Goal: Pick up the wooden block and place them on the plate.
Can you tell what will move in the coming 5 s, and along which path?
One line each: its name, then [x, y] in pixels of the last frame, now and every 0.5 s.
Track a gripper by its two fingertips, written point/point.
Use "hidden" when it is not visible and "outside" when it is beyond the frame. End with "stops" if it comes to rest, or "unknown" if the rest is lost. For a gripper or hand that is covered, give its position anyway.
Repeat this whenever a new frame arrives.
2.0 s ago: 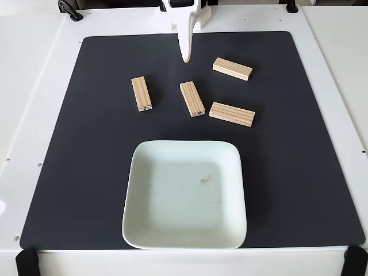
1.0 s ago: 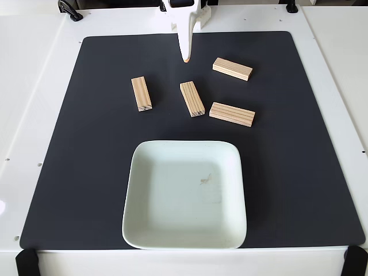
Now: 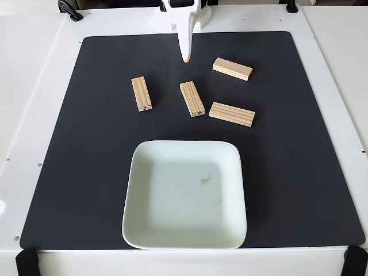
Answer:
gripper: [186, 65]/[186, 65] [186, 65]/[186, 65] [192, 65]/[192, 65] [199, 64]/[199, 64] [202, 62]/[202, 62] [216, 36]/[216, 36] [228, 79]/[227, 79] [241, 96]/[240, 96] [237, 93]/[226, 111] [230, 98]/[219, 115] [231, 106]/[221, 124]

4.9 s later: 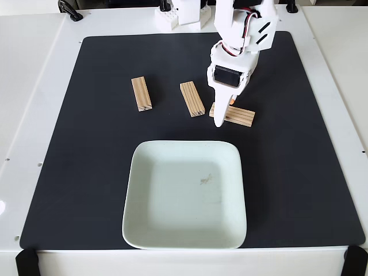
wooden block: [232, 114] [232, 114] [233, 113] [234, 102] [231, 47] [190, 55] [178, 174] [186, 210] [178, 229] [179, 211] [179, 211]
gripper: [231, 106]/[221, 123] [232, 109]/[221, 127] [236, 109]/[232, 118] [237, 106]/[234, 112] [235, 51]/[237, 52] [183, 52]/[184, 45] [182, 169]/[182, 172] [190, 208]/[190, 213] [184, 209]/[184, 219] [184, 196]/[182, 207] [179, 100]/[179, 100]

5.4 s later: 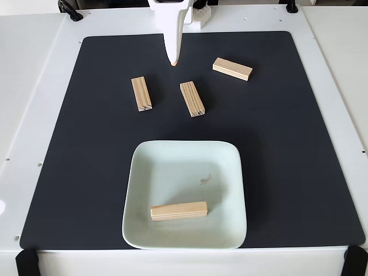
wooden block: [141, 94] [141, 94] [141, 94] [141, 94] [141, 94] [141, 94] [141, 94] [141, 95] [155, 83] [169, 106] [178, 164]
gripper: [173, 66]/[173, 66] [157, 54]/[157, 54] [146, 72]/[146, 72] [139, 87]/[130, 89] [152, 81]/[121, 92] [152, 82]/[121, 93] [155, 89]/[131, 98] [153, 94]/[140, 98] [155, 86]/[148, 89] [164, 106]/[159, 106] [181, 188]/[177, 187]

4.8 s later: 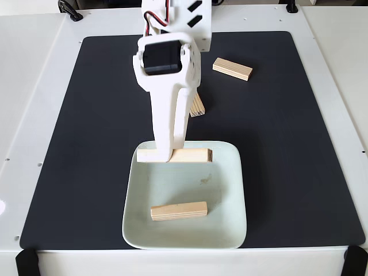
wooden block: [179, 211] [179, 211] [179, 211] [178, 211] [176, 207] stops
wooden block: [174, 155] [183, 178] [192, 200] [195, 222] [193, 224] [192, 219] stops
gripper: [174, 156]/[169, 155] [190, 213]/[187, 214] [195, 213]/[193, 214] [195, 214]/[192, 217] [194, 212]/[191, 220] [205, 174]/[204, 176] [206, 71]/[206, 72] [206, 59]/[206, 59] [200, 72]/[200, 72] [197, 78]/[179, 83] [204, 91]/[178, 99]

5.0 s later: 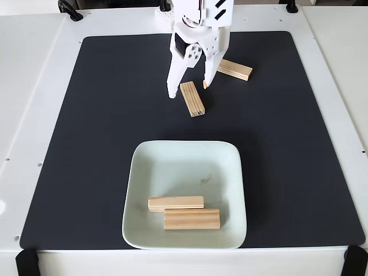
wooden block: [192, 99] [192, 99] [194, 99] [177, 76] [182, 114] [213, 145] [212, 147] [196, 156] [186, 163] [181, 197] [164, 219]
gripper: [204, 91]/[178, 99] [203, 97]/[178, 105] [201, 100]/[194, 103] [178, 81]/[173, 82] [175, 117]/[174, 116] [206, 147]/[208, 148] [204, 148]/[206, 150] [192, 156]/[192, 158] [182, 157]/[181, 159] [180, 158]/[179, 162] [181, 158]/[180, 162]

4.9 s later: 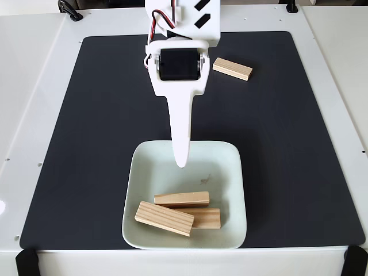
wooden block: [232, 69] [232, 69] [232, 69] [232, 69] [232, 69] [232, 69] [232, 68] [232, 62] [217, 66] [198, 112] [188, 136]
gripper: [181, 158]/[180, 162] [198, 116]/[198, 116] [228, 43]/[228, 43] [234, 50]/[234, 50] [236, 58]/[231, 73] [234, 63]/[228, 78] [233, 65]/[231, 70] [249, 65]/[248, 69] [210, 64]/[212, 63] [200, 117]/[203, 119] [186, 135]/[187, 138]

